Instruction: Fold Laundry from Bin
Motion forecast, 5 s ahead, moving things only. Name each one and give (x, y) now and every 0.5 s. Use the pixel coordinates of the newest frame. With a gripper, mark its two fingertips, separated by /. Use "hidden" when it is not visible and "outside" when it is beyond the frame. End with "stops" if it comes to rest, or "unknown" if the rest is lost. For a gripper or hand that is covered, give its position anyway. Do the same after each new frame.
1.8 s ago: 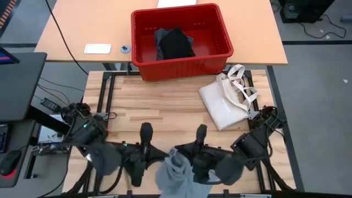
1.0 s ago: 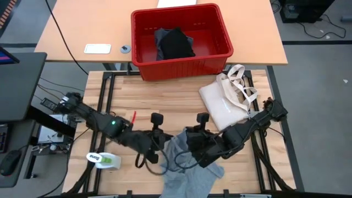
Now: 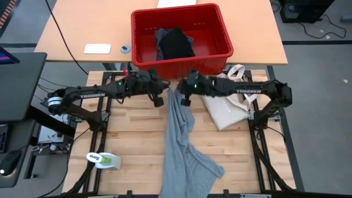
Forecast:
blue-grey t-shirt: (186, 153) (182, 136) (180, 127) (179, 127) (180, 128) stops
robot's left gripper: (170, 86)/(170, 86) (166, 64)/(166, 64) (167, 64)/(167, 64) (169, 69)/(170, 70) (167, 72)/(170, 82) (156, 98)/(157, 106) (155, 118)/(155, 126) (162, 133)/(161, 142) (161, 142)/(161, 152) (149, 156)/(148, 165) (153, 148)/(154, 158)
robot's right gripper: (177, 87)/(177, 86) (172, 65)/(173, 65) (175, 64)/(176, 64) (177, 71)/(178, 69) (188, 79)/(191, 70) (188, 103)/(189, 94) (185, 140)/(183, 130) (178, 155)/(177, 145) (165, 160)/(164, 150) (153, 163)/(153, 153) (153, 163)/(153, 154)

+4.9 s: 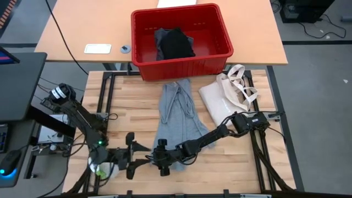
blue-grey t-shirt: (180, 129) (184, 133) (189, 136) (194, 138) (201, 140) (205, 142) (205, 142) (205, 142) (201, 144) (199, 145) (199, 146)
robot's left gripper: (152, 151)/(151, 161) (156, 142)/(157, 152) (156, 143)/(157, 153) (165, 124)/(166, 133) (171, 120)/(170, 128) (177, 118)/(175, 125) (168, 121)/(168, 121) (159, 119)/(159, 119) (140, 137)/(140, 138) (138, 161)/(138, 162) (146, 167)/(146, 168)
robot's right gripper: (153, 163)/(152, 153) (157, 163)/(156, 155) (180, 177)/(179, 176) (208, 179)/(208, 179) (229, 178)/(229, 177) (236, 185)/(236, 185) (238, 177)/(238, 177) (251, 175)/(251, 171) (262, 181)/(261, 172) (246, 174)/(246, 165) (206, 140)/(207, 133)

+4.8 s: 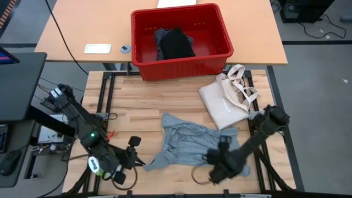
blue-grey t-shirt: (199, 146) (199, 146) (199, 146) (199, 146) (190, 143) (184, 141) (184, 142) stops
robot's left gripper: (145, 165)/(145, 166) (144, 173)/(144, 174) (145, 178)/(145, 178) (150, 170)/(150, 170) (151, 171)/(151, 171) (145, 174)/(145, 175) (139, 163)/(140, 170) (145, 149)/(148, 161) (149, 124)/(155, 132) (150, 117)/(156, 124) (152, 110)/(158, 117)
robot's right gripper: (218, 154)/(219, 146) (191, 132)/(192, 126) (184, 128)/(183, 124) (163, 119)/(163, 118) (144, 95)/(144, 95) (128, 94)/(128, 93) (135, 99)/(135, 89) (154, 92)/(154, 81) (162, 99)/(161, 89) (184, 114)/(183, 104) (192, 129)/(190, 118)

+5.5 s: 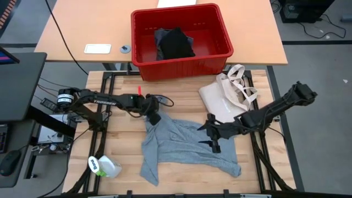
blue-grey t-shirt: (186, 144) (183, 143) (180, 142) (179, 142) (179, 142) (179, 142) (179, 142) (179, 142) (179, 142) (179, 142) (173, 136)
robot's left gripper: (153, 111)/(154, 112) (142, 109)/(142, 110) (121, 116)/(122, 117) (117, 119)/(118, 120) (117, 115)/(120, 124) (124, 115)/(126, 124) (124, 115)/(127, 124) (130, 116)/(134, 125) (146, 102)/(151, 110) (149, 104)/(150, 108) (142, 84)/(142, 84)
robot's right gripper: (198, 142)/(197, 131) (201, 147)/(200, 135) (203, 156)/(201, 144) (204, 155)/(203, 145) (210, 144)/(212, 134) (221, 137)/(223, 131) (228, 134)/(228, 133) (230, 127)/(230, 127) (223, 129)/(224, 126) (220, 129)/(222, 126) (220, 132)/(221, 128)

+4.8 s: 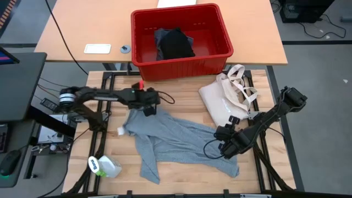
blue-grey t-shirt: (179, 142) (164, 128) stops
robot's left gripper: (147, 97)/(148, 97) (128, 79)/(128, 79) (125, 80)/(130, 86) (132, 97)/(138, 106) (144, 141)/(144, 150) (148, 156)/(146, 162) (149, 160)/(146, 165) (150, 162)/(150, 163) (156, 165)/(154, 169) (154, 161)/(152, 165) (153, 163)/(153, 164)
robot's right gripper: (221, 131)/(222, 128) (215, 135)/(216, 132) (209, 149)/(209, 144) (209, 159)/(209, 152) (208, 157)/(208, 151) (211, 152)/(211, 149) stops

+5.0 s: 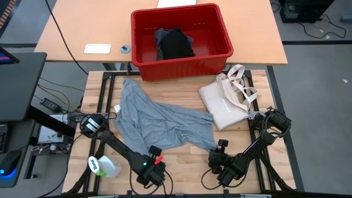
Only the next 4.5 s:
blue-grey t-shirt: (162, 127) (166, 132) (171, 140) (171, 140) (170, 140) (170, 140) (171, 141) (176, 148) (181, 158) (179, 155)
robot's left gripper: (153, 163)/(153, 164) (146, 167)/(146, 167) (142, 166)/(142, 166) (139, 167)/(139, 167) (140, 166)/(140, 167) (140, 167)/(140, 167) (140, 167)/(140, 167) (140, 173)/(140, 173) (134, 191)/(133, 191) (138, 171)/(138, 172)
robot's right gripper: (210, 151)/(211, 150) (221, 152)/(221, 150) (225, 157)/(226, 155) (224, 159)/(225, 152) (218, 155)/(219, 150) (218, 152)/(219, 152) (219, 156)/(219, 155) (232, 171)/(232, 171) (247, 193)/(247, 193) (230, 156)/(230, 156)

